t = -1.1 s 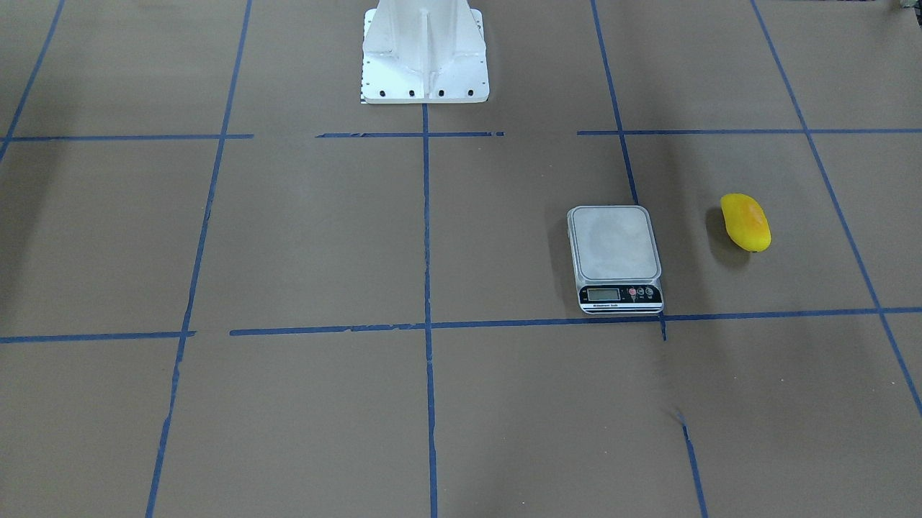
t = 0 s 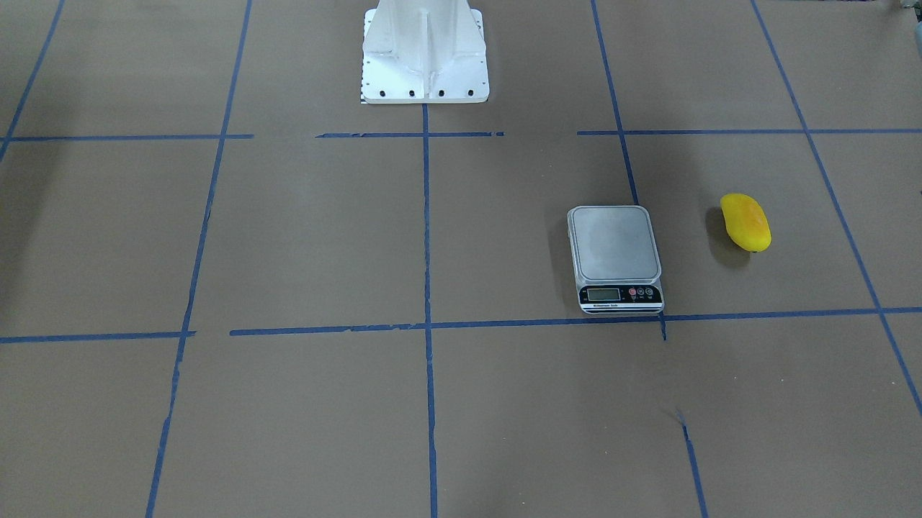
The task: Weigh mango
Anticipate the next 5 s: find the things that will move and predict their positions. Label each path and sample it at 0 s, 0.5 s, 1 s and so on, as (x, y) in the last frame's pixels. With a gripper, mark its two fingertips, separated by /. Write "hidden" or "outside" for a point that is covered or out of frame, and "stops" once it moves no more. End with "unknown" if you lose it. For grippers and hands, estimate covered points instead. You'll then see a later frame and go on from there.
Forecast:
yellow mango: (745, 222) (745, 222) (745, 222) (745, 221) (746, 221) (747, 219) (756, 200) (703, 205) (637, 219) (606, 226) (602, 228)
black robot gripper: outside outside (808, 227)/(837, 224) (782, 226)/(813, 222) (756, 224)/(789, 221) (731, 222)/(767, 218) (738, 204)/(777, 198) (685, 210)/(725, 203) (620, 225)/(658, 219) (590, 232)/(628, 226) (588, 232)/(628, 226)

